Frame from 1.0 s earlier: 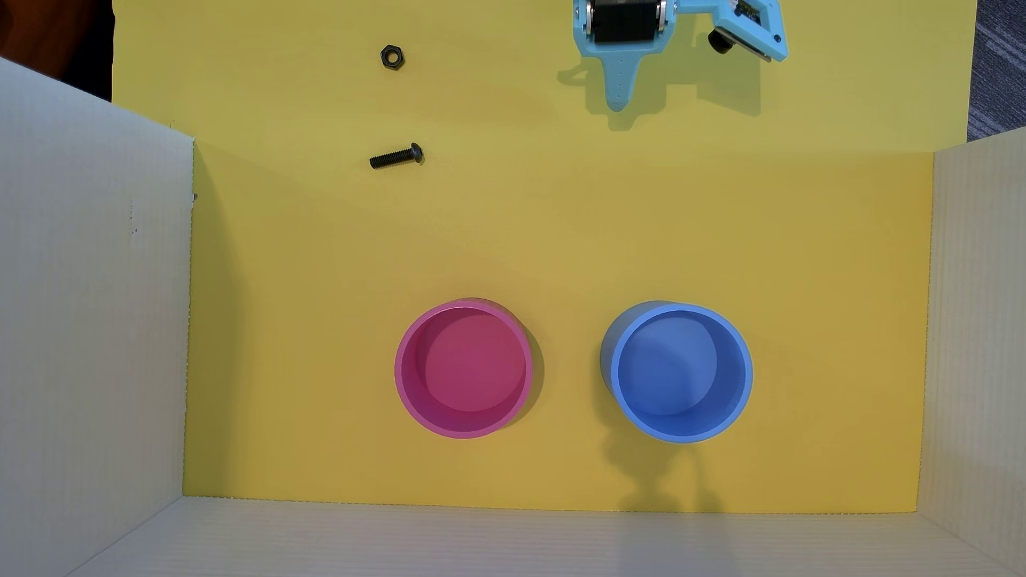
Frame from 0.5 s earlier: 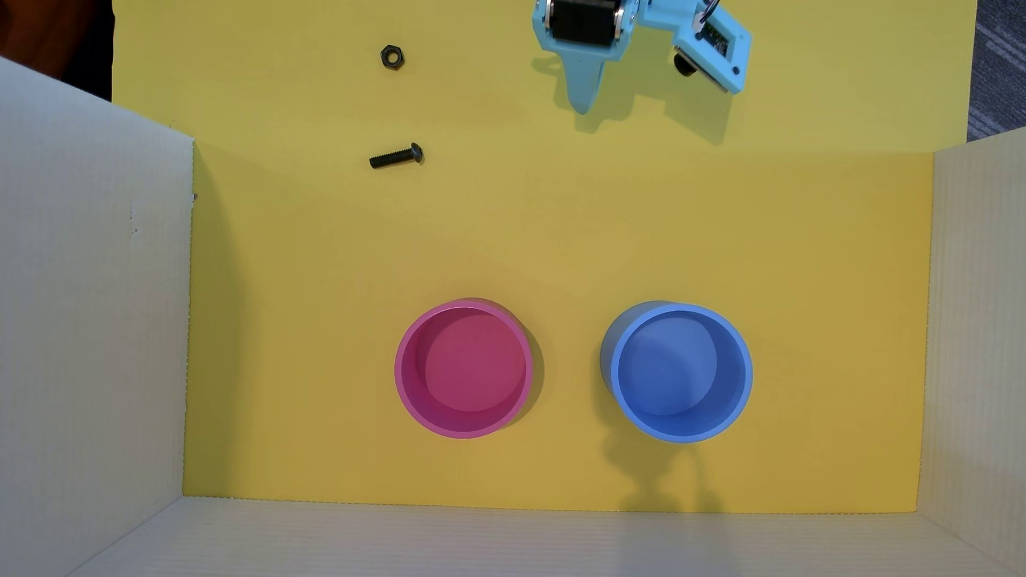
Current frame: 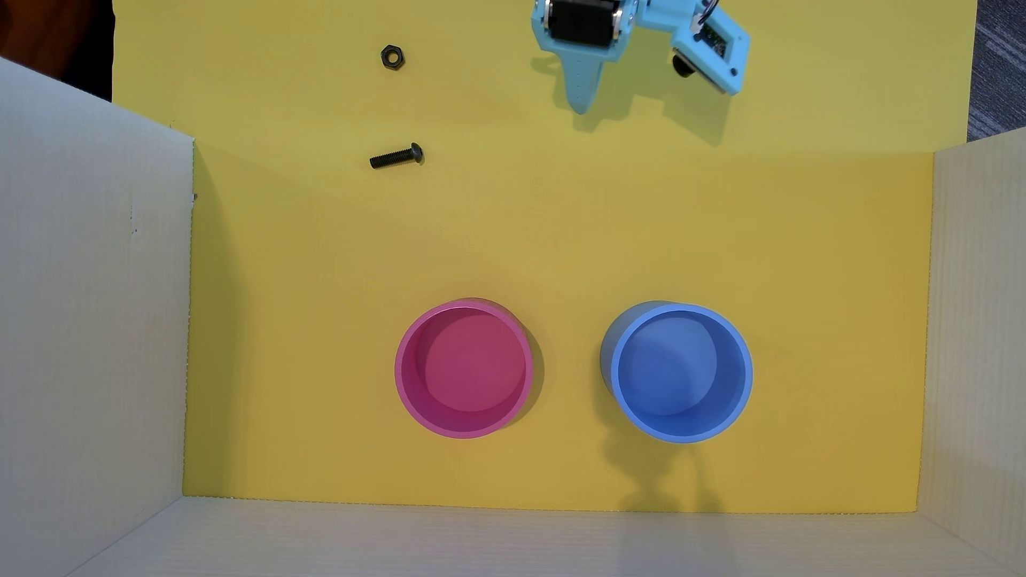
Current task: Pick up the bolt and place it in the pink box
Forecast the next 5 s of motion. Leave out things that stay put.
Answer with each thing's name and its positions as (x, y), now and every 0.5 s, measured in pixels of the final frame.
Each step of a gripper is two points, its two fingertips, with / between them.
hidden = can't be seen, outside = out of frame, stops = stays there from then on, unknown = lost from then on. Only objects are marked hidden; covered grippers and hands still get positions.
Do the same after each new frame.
gripper: (575, 104)/(575, 104) (451, 76)/(450, 77) (357, 38)/(353, 40) (388, 43)/(375, 58) (383, 63)/(372, 85) (387, 114)/(378, 138) (396, 133)/(390, 157) (404, 149)/(399, 172) (404, 154)/(403, 158) (384, 169)/(383, 173) (437, 233)/(436, 238)

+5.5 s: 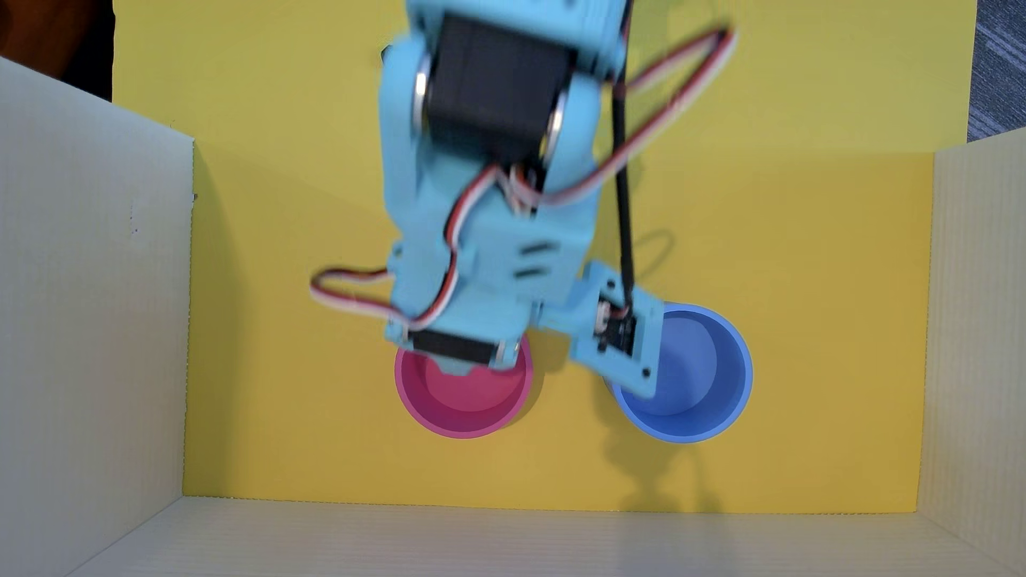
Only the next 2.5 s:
black bolt: hidden hidden (438, 370) (438, 370) (459, 354) (475, 319)
gripper: (478, 339)/(477, 344) (485, 367)/(484, 374) (497, 321)/(496, 324) (545, 190)/(545, 191) (606, 121)/(606, 122) (594, 87)/(593, 88)

